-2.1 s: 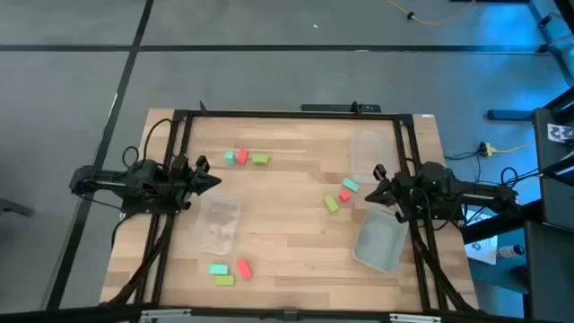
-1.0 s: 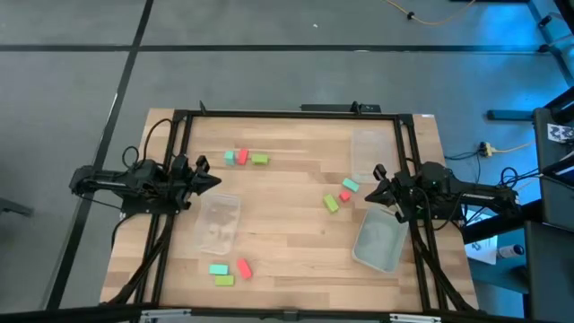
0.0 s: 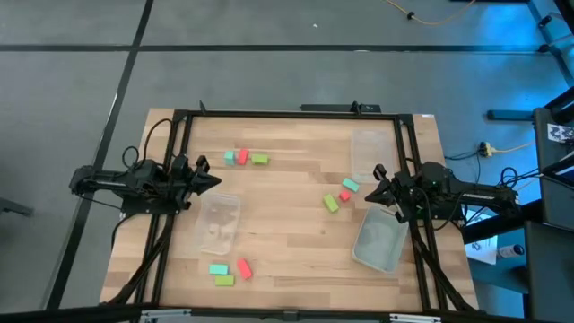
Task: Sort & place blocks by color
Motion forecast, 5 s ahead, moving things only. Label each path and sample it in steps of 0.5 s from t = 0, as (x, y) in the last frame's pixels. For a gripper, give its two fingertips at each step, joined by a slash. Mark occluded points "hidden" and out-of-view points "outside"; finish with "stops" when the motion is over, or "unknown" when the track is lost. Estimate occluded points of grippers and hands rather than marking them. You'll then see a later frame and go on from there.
robot's left gripper: (221, 181)/(221, 181) (221, 181)/(221, 181) (221, 181)/(221, 181) (221, 181)/(221, 181) (221, 181)/(221, 181) (221, 181)/(221, 181) (221, 181)/(221, 181) (221, 181)/(221, 181) (221, 181)/(221, 181) (222, 177)/(222, 177) (217, 158)/(217, 158)

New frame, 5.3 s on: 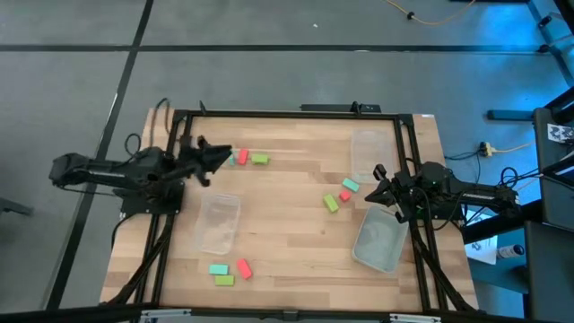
robot's left gripper: (233, 147)/(234, 152) (268, 129)/(276, 136) (250, 129)/(261, 134) (232, 143)/(244, 145) (225, 147)/(237, 149) (223, 151)/(234, 152) (225, 154)/(236, 155) (225, 154)/(236, 156) (226, 158)/(237, 160) (228, 158)/(235, 159) (236, 141)/(242, 144)

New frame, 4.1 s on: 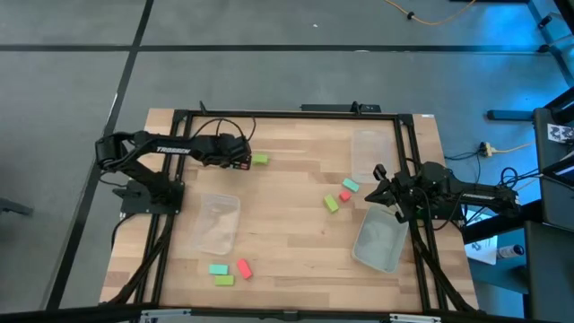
teal block: hidden hidden hidden (243, 142) (238, 160) (226, 183) (201, 207) hidden hidden hidden (214, 215)
robot's left gripper: (227, 160)/(237, 161) (229, 158)/(235, 159) (240, 138)/(245, 141) (242, 140)/(243, 144) (239, 165)/(237, 171) (226, 182)/(223, 188) (202, 207)/(200, 214) (214, 211)/(213, 218) stops

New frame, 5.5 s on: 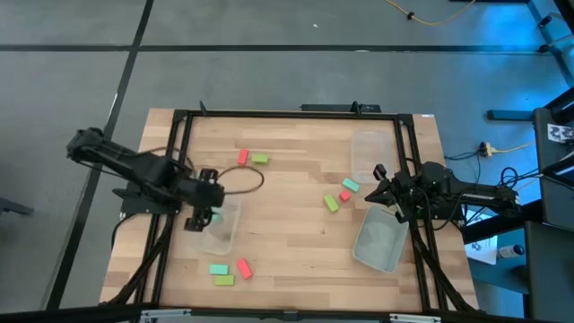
clear plastic container: (371, 156) (371, 156) (371, 156) (371, 156) (371, 156) (371, 156) (371, 156) (371, 156) (371, 155) (372, 144) (372, 144)
robot's left gripper: (220, 202)/(217, 213) (255, 164)/(255, 174) (255, 153)/(256, 161) (256, 161)/(255, 170) (248, 154)/(247, 163) (242, 147)/(241, 156) (242, 145)/(241, 153) (242, 143)/(241, 150) stops
robot's right gripper: (365, 200)/(365, 199) (365, 200)/(365, 199) (365, 200)/(365, 199) (378, 187)/(378, 186) (424, 145)/(423, 144) (363, 142)/(362, 141) (352, 180)/(354, 178) (361, 192)/(371, 191) (359, 178)/(369, 179) (349, 173)/(358, 172) (348, 182)/(357, 181)

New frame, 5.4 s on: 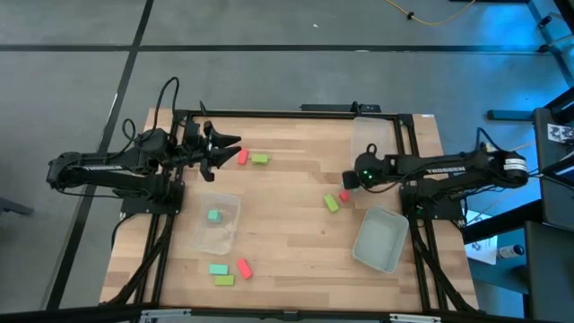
teal block: (351, 185) hidden (348, 187) (348, 188) (345, 186) (314, 175) (283, 165) (273, 167) (273, 168) (270, 167) (256, 169)
robot's left gripper: (241, 139)/(241, 147) (241, 139)/(241, 147) (241, 138)/(241, 146) (241, 138)/(241, 146) (241, 138)/(241, 146) (252, 149)/(252, 158) (263, 158)/(263, 171) (274, 155)/(273, 170) (276, 161)/(274, 174) (274, 163)/(273, 170) (244, 155)/(244, 161)
robot's right gripper: (348, 181)/(357, 181) (345, 186)/(354, 184) (345, 191)/(353, 186) (347, 193)/(354, 188) (347, 196)/(351, 191) (304, 173)/(307, 167) (276, 168)/(279, 162) (274, 176)/(275, 169) (273, 177)/(275, 170) (275, 179)/(276, 171) (306, 181)/(314, 164)

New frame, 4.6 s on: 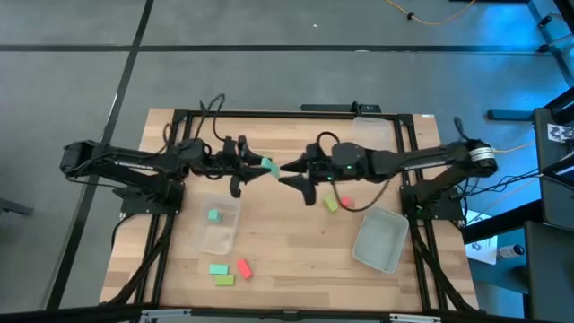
teal block: (270, 167) (252, 169) (235, 171) (234, 176) (219, 211) hidden hidden hidden (213, 237) stops
robot's left gripper: (272, 161)/(271, 168) (238, 154)/(237, 161) (236, 166)/(235, 173) (235, 166)/(234, 172) (224, 205)/(224, 212) (216, 231)/(217, 238) (218, 228)/(217, 235) (216, 227)/(215, 238) (224, 177)/(226, 190) (220, 169)/(219, 180) (220, 177)/(217, 188)
robot's right gripper: (279, 181)/(281, 170) (312, 181)/(319, 165) (319, 181)/(319, 167) stops

